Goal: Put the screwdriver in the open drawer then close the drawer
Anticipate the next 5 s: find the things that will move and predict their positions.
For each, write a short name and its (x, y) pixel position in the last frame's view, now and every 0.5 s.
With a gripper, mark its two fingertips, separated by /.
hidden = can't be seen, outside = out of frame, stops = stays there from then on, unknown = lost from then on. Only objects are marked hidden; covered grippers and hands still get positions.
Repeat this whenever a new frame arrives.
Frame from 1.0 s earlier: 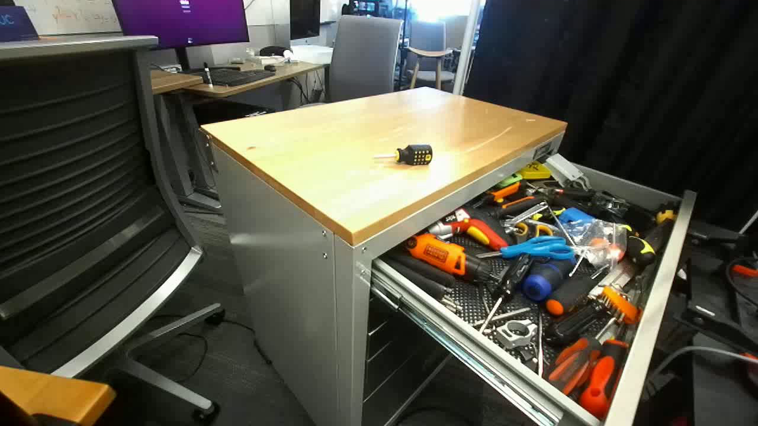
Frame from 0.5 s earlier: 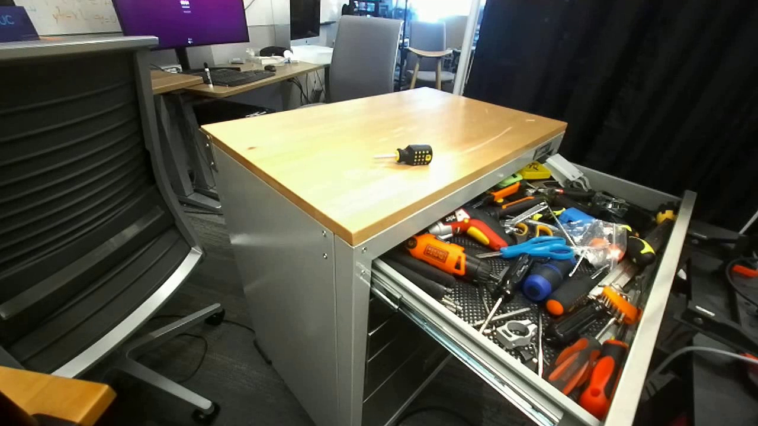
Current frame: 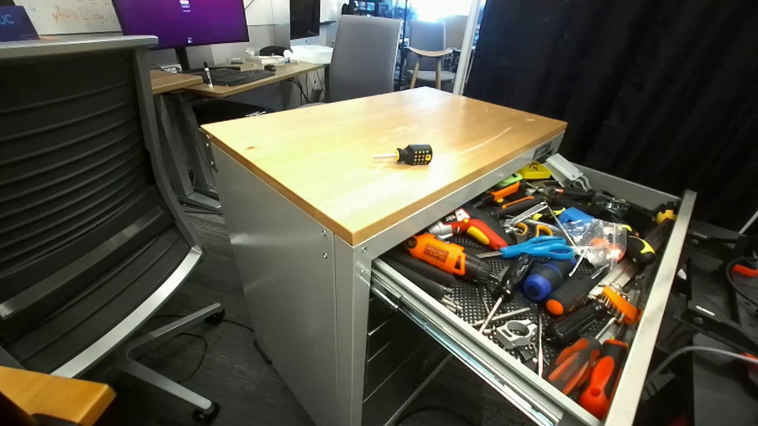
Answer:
stubby black and yellow screwdriver: (407, 155) (407, 155) (407, 155) (407, 155) (409, 155) (432, 150) (510, 173) (510, 229) (489, 271) stops
gripper: outside (559, 56)/(577, 52) (446, 106)/(444, 124) (420, 125)/(414, 148) (423, 147)/(420, 165) (447, 147)/(446, 159) (524, 165)/(528, 177) (527, 218)/(531, 235) (525, 215)/(531, 245) (636, 217)/(656, 251) (707, 254)/(730, 289)

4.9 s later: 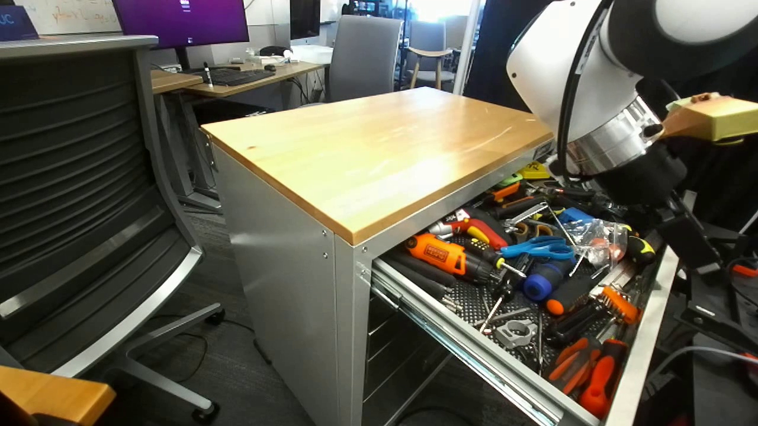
stubby black and yellow screwdriver: (489, 271) (489, 271) (489, 271) (474, 262) (459, 253) hidden hidden hidden hidden hidden hidden
metal tool drawer with black front: (542, 271) (542, 271) (542, 271) (525, 263) (508, 255) (465, 236) (429, 219) (412, 211) (404, 207) stops
gripper: (692, 242)/(719, 280) (702, 273)/(710, 292) (694, 283)/(694, 286) (684, 285)/(685, 288) (647, 269)/(647, 273) (570, 237)/(571, 241) (510, 214)/(510, 217) (498, 213)/(497, 216) (483, 209)/(482, 212) (491, 194)/(487, 208) (559, 89)/(550, 111)

